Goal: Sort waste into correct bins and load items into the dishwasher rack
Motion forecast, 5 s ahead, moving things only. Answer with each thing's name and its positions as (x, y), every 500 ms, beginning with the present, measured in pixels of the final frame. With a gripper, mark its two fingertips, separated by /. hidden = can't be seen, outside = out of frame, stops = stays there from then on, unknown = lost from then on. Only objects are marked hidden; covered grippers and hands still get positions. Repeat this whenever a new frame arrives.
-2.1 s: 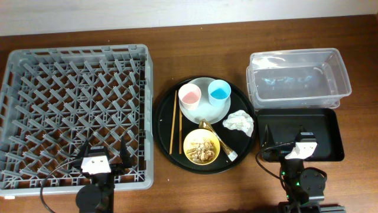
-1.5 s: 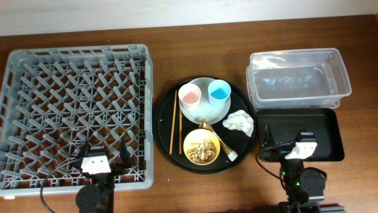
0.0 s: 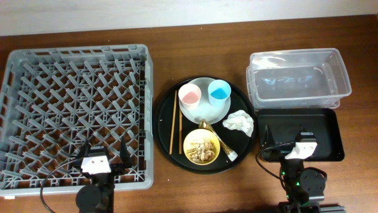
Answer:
gold wrapper: (218, 140) (218, 140) (218, 140) (218, 140) (218, 140) (218, 140) (220, 137) (224, 134) (267, 87) (297, 66) (295, 88)
robot's right gripper: (268, 126)/(298, 126) (268, 126)/(298, 126) (273, 123)/(307, 119) (273, 98)/(293, 97) (246, 134)/(257, 131) (235, 149)/(245, 147) (228, 151)/(235, 149) (229, 151)/(232, 151) (243, 107)/(243, 107) (289, 84)/(292, 86) (288, 77)/(300, 86)

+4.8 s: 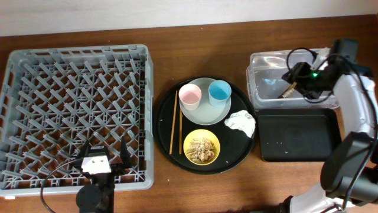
gold wrapper: (294, 88) (298, 88) (298, 88) (298, 88) (298, 88) hidden (301, 89) stops
crumpled white napkin: (241, 122) (241, 122) (241, 122) (241, 124) (239, 117) (272, 86) (278, 86) stops
robot's right gripper: (284, 77)/(294, 87) (261, 107)/(277, 109) (227, 129)/(245, 124) (226, 125)/(248, 115) (229, 128)/(232, 126) (273, 76)/(282, 77) (275, 69)/(302, 76) (231, 110)/(241, 110) (178, 153)/(191, 146) (179, 154)/(189, 148) (183, 156)/(190, 152)

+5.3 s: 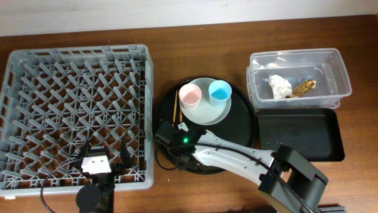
yellow bowl: hidden (212, 146) (249, 127) (291, 116) (298, 116) (297, 113) (291, 120) (291, 115) (287, 111) (228, 136) (213, 144)
tan food scraps: hidden (211, 151) (249, 131) (293, 121) (302, 129) (298, 138) stops
robot's right gripper: (186, 157)/(190, 155) (193, 157)/(193, 157) (240, 119)/(240, 119) (286, 102)/(286, 102) (302, 112)/(302, 112) (302, 110)/(302, 110) (298, 114)/(298, 114) (301, 111)/(301, 111) (280, 108)/(280, 108) (210, 138)/(210, 138) (199, 148)/(205, 145)

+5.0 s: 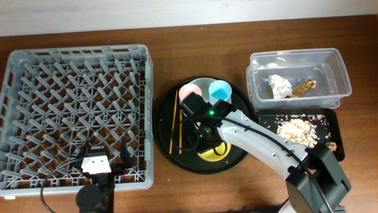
blue cup: (219, 93) (219, 93) hidden hidden hidden hidden hidden (231, 92) (222, 97) (207, 104) (199, 109)
robot's left gripper: (89, 141)/(121, 138) (89, 141)/(121, 138) (89, 141)/(121, 138) (80, 129)/(115, 130) (103, 114)/(132, 109) (123, 126)/(147, 114) (124, 126)/(148, 115) (150, 115)/(162, 115) (166, 101)/(172, 111) (181, 106)/(179, 124) (180, 105)/(177, 123)
robot's right gripper: (199, 148)/(205, 145) (214, 108)/(233, 104) (209, 99)/(219, 94) (211, 96)/(220, 91) (212, 95)/(220, 91) (211, 101)/(217, 98) (218, 101)/(218, 101) (234, 89)/(234, 89) (218, 111)/(218, 111) (209, 119)/(209, 119) (214, 110)/(214, 110)

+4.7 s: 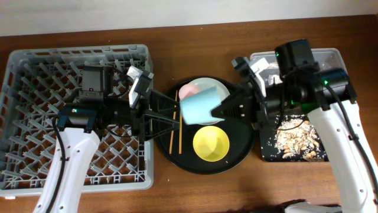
blue cup: (201, 106) (197, 110) (193, 113) (192, 113) (181, 105) (148, 93) (108, 89) (110, 97) (114, 103) (116, 105) (116, 105)
robot's left gripper: (181, 106)/(178, 124) (185, 109)/(182, 128) (189, 112)/(186, 128) (189, 113)/(187, 125) (186, 112)/(184, 124) (129, 99)/(143, 100) (101, 99)/(118, 94) (99, 100)/(116, 96) (91, 94)/(120, 85) (80, 93)/(111, 80) (74, 97)/(104, 82)
robot's right gripper: (213, 113)/(213, 113) (211, 114)/(211, 114) (202, 122)/(202, 122) (202, 123)/(201, 122) (204, 126)/(201, 114) (228, 101)/(236, 93) (235, 102)/(247, 97) (234, 107)/(246, 102) (228, 105)/(248, 98) (182, 108)/(204, 89) (176, 104)/(183, 96)

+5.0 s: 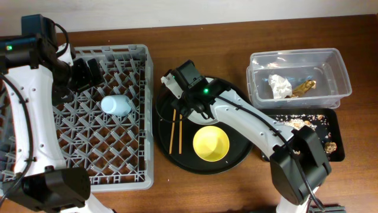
pink cup: hidden hidden (217, 62) (199, 74) (187, 82) (189, 81) (188, 78) (176, 73) (118, 79) (113, 130) (122, 140)
robot's left gripper: (74, 97)/(104, 82) (75, 99)/(105, 84) (125, 83)/(140, 79) (176, 75)/(179, 85) (195, 83)/(196, 96) (194, 88)/(196, 97) (192, 90)/(195, 99) (180, 85)/(184, 92) (107, 102)/(126, 97) (105, 146)/(125, 140) (113, 155)/(133, 152)
robot's right gripper: (176, 104)/(183, 96) (182, 103)/(182, 103) (219, 70)/(219, 70) (204, 80)/(204, 79) (200, 84)/(200, 84) (199, 83)/(199, 83) (201, 80)/(201, 80) (202, 86)/(200, 74) (207, 94)/(219, 78) (215, 92)/(234, 75) (215, 92)/(235, 75)

